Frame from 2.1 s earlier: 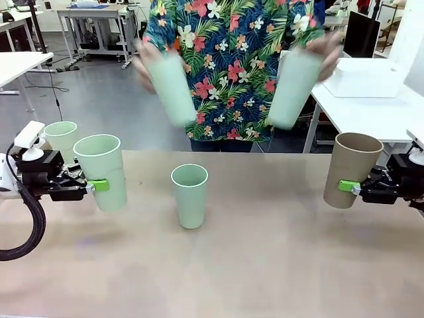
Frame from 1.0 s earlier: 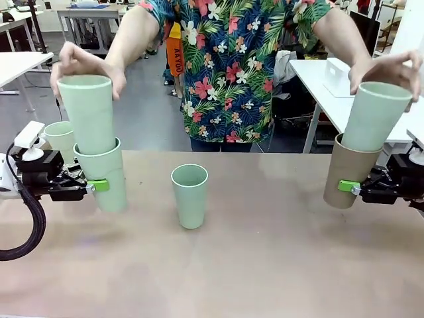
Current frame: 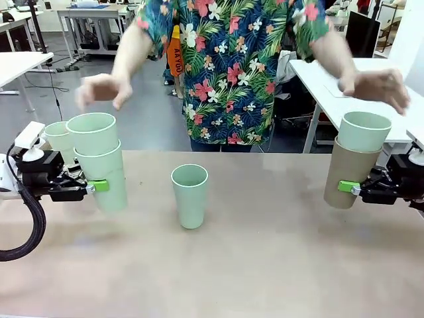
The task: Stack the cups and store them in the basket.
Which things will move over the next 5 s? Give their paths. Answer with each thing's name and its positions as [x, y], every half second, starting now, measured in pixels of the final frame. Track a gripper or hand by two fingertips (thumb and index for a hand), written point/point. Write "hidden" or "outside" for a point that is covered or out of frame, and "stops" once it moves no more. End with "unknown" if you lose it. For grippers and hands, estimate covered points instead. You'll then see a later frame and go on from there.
green cup: [66, 147] [66, 147] [66, 147] [66, 147] [66, 110] [59, 27] [70, 58] [82, 107] [91, 131] stops
green cup: [190, 195] [190, 195] [190, 195] [190, 195] [201, 126] [332, 41] [375, 71] [369, 118] [365, 129] stops
hand on the left: [117, 108]/[81, 107] [102, 114]/[67, 112] [88, 120]/[53, 117] [74, 126]/[40, 123] [79, 101]/[38, 86] [88, 20]/[30, 8] [97, 45]/[29, 30] [111, 86]/[40, 78] [127, 101]/[63, 105] [146, 106]/[138, 109] [185, 136]/[180, 138]
hand on the right: [346, 92]/[404, 110] [290, 116]/[334, 137] [233, 140]/[263, 164] [177, 164]/[193, 191] [194, 93]/[212, 114] [316, 5]/[371, 9] [355, 34]/[418, 36] [346, 85]/[411, 93] [337, 87]/[398, 103] [328, 96]/[338, 97] [255, 135]/[260, 137]

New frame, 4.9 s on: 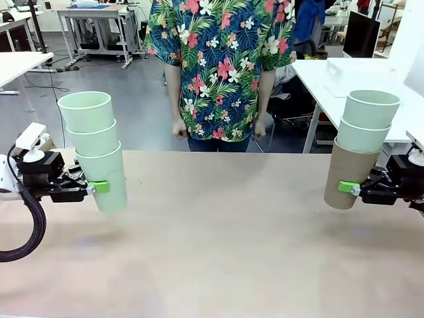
hand on the left: [185, 136]/[180, 138] [184, 136]/[179, 138] [185, 136]/[180, 139] [186, 136]/[181, 139] [190, 137]/[185, 140] [198, 139]/[193, 143] [215, 137]/[210, 142] [247, 129]/[241, 133] [278, 121]/[272, 124] [298, 103]/[293, 109] [320, 77]/[319, 86]

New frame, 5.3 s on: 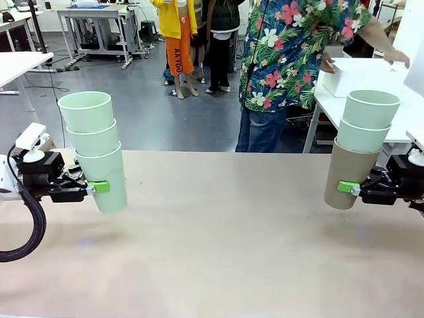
white plastic basket: [364, 77] [369, 71] [363, 64] [354, 57] [346, 50] [334, 57] [287, 83] [249, 96] [231, 135] [227, 153] [225, 166]
hand on the left: [333, 62]/[334, 73] [337, 55]/[334, 64] [340, 48]/[340, 58] [343, 40]/[346, 53] [346, 33]/[353, 48] [330, 44]/[334, 54] [240, 62]/[245, 77] [190, 72]/[192, 86] [165, 105]/[168, 117] [157, 122]/[161, 132] [152, 134]/[157, 142]
hand on the right: [390, 63]/[407, 67] [396, 61]/[411, 67] [380, 49]/[393, 55] [357, 36]/[369, 40] [335, 23]/[345, 25] [338, 30]/[346, 39] [321, 53]/[319, 65] [299, 68]/[296, 81] [294, 110]/[291, 124] [295, 127]/[292, 140] [297, 138]/[293, 149]

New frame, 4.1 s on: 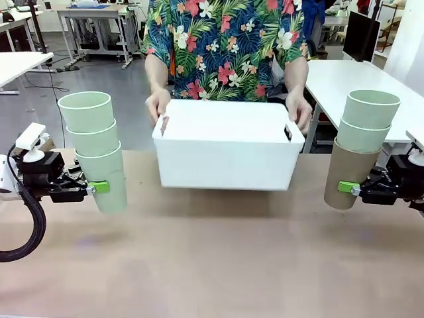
brown cup: [350, 172] [350, 172] [350, 172] [350, 172] [350, 172] [350, 172] [350, 172] [350, 172] [350, 168] [345, 148] [321, 124]
green cup: [358, 150] [358, 150] [358, 150] [358, 150] [358, 150] [358, 150] [358, 150] [358, 150] [357, 147] [350, 124] [322, 97]
green cup: [365, 129] [365, 129] [365, 129] [365, 129] [365, 129] [365, 129] [365, 129] [365, 129] [364, 125] [355, 101] [324, 70]
white plastic basket: [228, 144] [226, 156] [225, 168] [225, 174] [227, 174] [232, 174] [230, 174] stops
hand on the left: [161, 113]/[164, 125] [156, 125]/[160, 134] [151, 136]/[156, 144] [149, 141]/[154, 148] [151, 141]/[156, 149] [156, 142]/[161, 149] [158, 133]/[162, 142] [160, 125]/[163, 134] [163, 119]/[165, 128] [165, 120]/[166, 129] [166, 122]/[167, 130]
hand on the right: [293, 119]/[291, 134] [296, 129]/[292, 142] [298, 140]/[294, 150] [299, 144]/[295, 154] [301, 145]/[297, 155] [304, 145]/[299, 156] [304, 155]/[297, 164] [303, 164]/[295, 172] [303, 172]/[294, 178] [304, 173]/[298, 180] [306, 175]/[308, 185]
robot's right gripper: [329, 167]/[336, 185] [329, 167]/[336, 185] [329, 167]/[336, 185] [329, 167]/[336, 185] [329, 167]/[336, 185] [329, 167]/[336, 185] [329, 167]/[336, 185] [329, 167]/[336, 185] [329, 167]/[335, 184] [326, 144]/[331, 159] [304, 122]/[306, 139]

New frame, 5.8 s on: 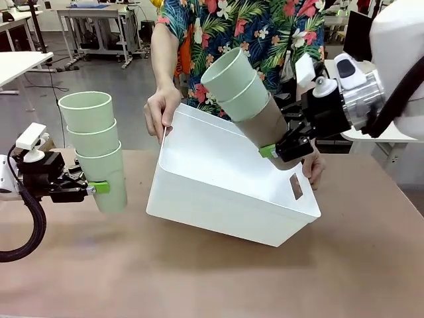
brown cup: [270, 134] [262, 153] [260, 168] [264, 179] [266, 185] [262, 186] [255, 187] [255, 190] [256, 201] [256, 210] [257, 209]
green cup: [254, 113] [242, 137] [239, 155] [242, 168] [244, 174] [241, 176] [234, 178] [234, 181] [236, 193] [236, 202] [237, 202]
green cup: [239, 93] [223, 123] [220, 143] [223, 158] [225, 164] [223, 167] [215, 170] [216, 174] [217, 186] [217, 195] [218, 195]
white plastic basket: [230, 177] [232, 176] [231, 174] [231, 172] [233, 170] [233, 169] [231, 169] [230, 170] [229, 174] [229, 177] [231, 177]
hand on the left: [167, 125]/[168, 133] [169, 123]/[170, 131] [169, 122]/[170, 130] [169, 120]/[170, 128] [170, 117]/[171, 125] [171, 116]/[172, 124] [169, 116]/[171, 124] [168, 118]/[169, 125] [167, 125]/[169, 132] [166, 131]/[167, 137] [163, 133]/[165, 139]
hand on the right: [307, 176]/[311, 185] [309, 176]/[312, 185] [309, 175]/[312, 184] [309, 172]/[313, 182] [311, 170]/[315, 180] [312, 168]/[316, 179] [310, 168]/[313, 178] [309, 169]/[312, 180] [307, 174]/[311, 183] [306, 177]/[310, 185] [309, 174]/[312, 182]
robot's right gripper: [260, 133]/[257, 154] [254, 155]/[251, 175] [252, 172]/[248, 192] [258, 183]/[257, 205] [259, 186]/[258, 208] [256, 188]/[255, 210] [250, 189]/[249, 209] [251, 189]/[249, 211] [253, 184]/[251, 208] [279, 155]/[275, 178] [333, 117]/[330, 138]

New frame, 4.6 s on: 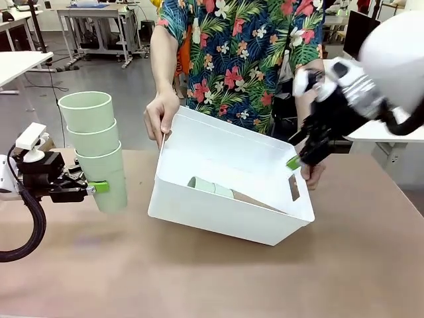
green cup: [103, 174] [103, 174] [103, 174] [103, 174] [103, 174] [103, 174] [103, 174] [103, 174] [119, 151] [134, 127] [150, 103]
brown cup: [256, 211] [258, 207] [262, 198] [263, 189] [260, 187] [261, 184] [262, 184] [263, 184] [262, 186] [261, 189] [260, 192]
green cup: [97, 152] [97, 152] [97, 152] [97, 152] [97, 152] [97, 152] [97, 152] [97, 152] [118, 126] [139, 100] [160, 74]
green cup: [235, 203] [237, 201] [241, 193] [242, 186] [239, 184] [236, 184] [225, 189] [213, 193] [213, 195] [212, 198] [211, 200]
green cup: [91, 131] [91, 131] [91, 131] [91, 131] [91, 131] [91, 131] [91, 131] [91, 131] [117, 102] [143, 73] [169, 44]
green cup: [217, 196] [219, 194] [221, 189] [221, 183] [218, 182] [215, 185] [204, 192] [193, 199] [192, 201] [191, 203] [190, 205]
white plastic basket: [229, 178] [232, 176] [237, 169] [238, 163] [235, 162] [237, 162] [240, 162] [244, 162] [243, 165] [242, 167] [240, 170]
hand on the left: [166, 131]/[167, 138] [162, 132]/[165, 139] [160, 132]/[164, 138] [158, 127]/[163, 134] [155, 128]/[161, 134] [153, 138]/[161, 143] [156, 147]/[164, 151] [158, 156]/[166, 160] [156, 157]/[165, 160] stops
hand on the right: [305, 178]/[309, 185] [310, 170]/[314, 179] [317, 152]/[321, 161] [318, 140]/[322, 150] [315, 136]/[320, 147] [313, 124]/[319, 135] [313, 117]/[319, 129] [313, 110]/[319, 122] [313, 114]/[319, 126] [313, 118]/[319, 130] [313, 123]/[319, 134]
robot's left gripper: [110, 187]/[118, 168] [110, 187]/[118, 167] [110, 187]/[118, 167] [110, 187]/[118, 167] [110, 187]/[118, 167] [110, 187]/[118, 167] [110, 187]/[118, 167] [110, 187]/[118, 167] [107, 176]/[115, 157] [113, 134]/[118, 117] [157, 119]/[155, 99]
robot's right gripper: [288, 148]/[284, 170] [346, 110]/[343, 131] [386, 93]/[388, 113] [382, 95]/[382, 115] stops

